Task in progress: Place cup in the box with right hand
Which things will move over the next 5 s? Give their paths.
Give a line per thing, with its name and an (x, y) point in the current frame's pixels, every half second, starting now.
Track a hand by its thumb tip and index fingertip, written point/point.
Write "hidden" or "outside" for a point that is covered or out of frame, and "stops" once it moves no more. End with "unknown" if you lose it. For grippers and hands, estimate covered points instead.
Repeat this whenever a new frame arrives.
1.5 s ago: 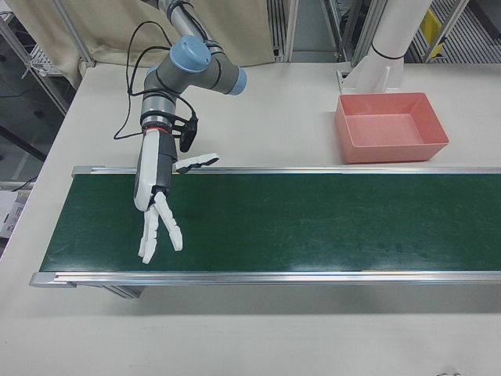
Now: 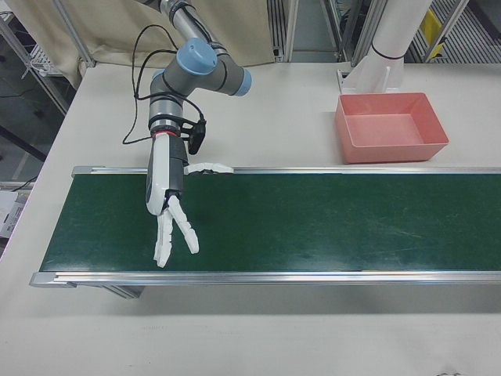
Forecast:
blue plastic cup: hidden hidden hidden (499, 208) (487, 205) (467, 201) (429, 201) (387, 201) (341, 201) (297, 200) (267, 199)
robot hand: (233, 171)/(196, 252) (236, 172)/(201, 252) (239, 173)/(206, 252) (262, 175)/(236, 246) (272, 176)/(250, 243) (272, 176)/(250, 242) (273, 177)/(252, 242) (274, 177)/(253, 242) (274, 177)/(253, 243) (274, 178)/(253, 243) (271, 186)/(258, 240)

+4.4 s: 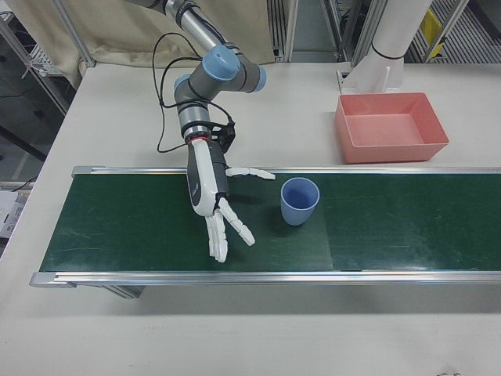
blue plastic cup: (300, 201) (270, 199) (256, 191) (265, 175) (300, 146) (354, 110) (408, 73) (412, 75) (405, 87) (388, 107) (372, 128)
robot hand: (275, 177)/(253, 244) (271, 185)/(258, 240) (270, 180)/(266, 229) (273, 156)/(281, 207) (305, 128)/(321, 175) (358, 95)/(380, 135) (410, 62)/(440, 96) (415, 63)/(448, 95) (413, 66)/(447, 101) (416, 57)/(447, 101) (420, 49)/(448, 102)

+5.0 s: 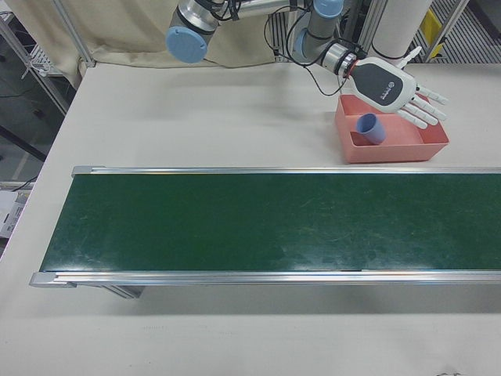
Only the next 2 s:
blue plastic cup: (371, 128) (364, 129) (360, 127) (359, 124) (357, 121)
robot hand: (420, 49)/(448, 102) (416, 60)/(440, 117) (355, 89)/(357, 149) (261, 127)/(229, 190) (167, 166)/(102, 232)

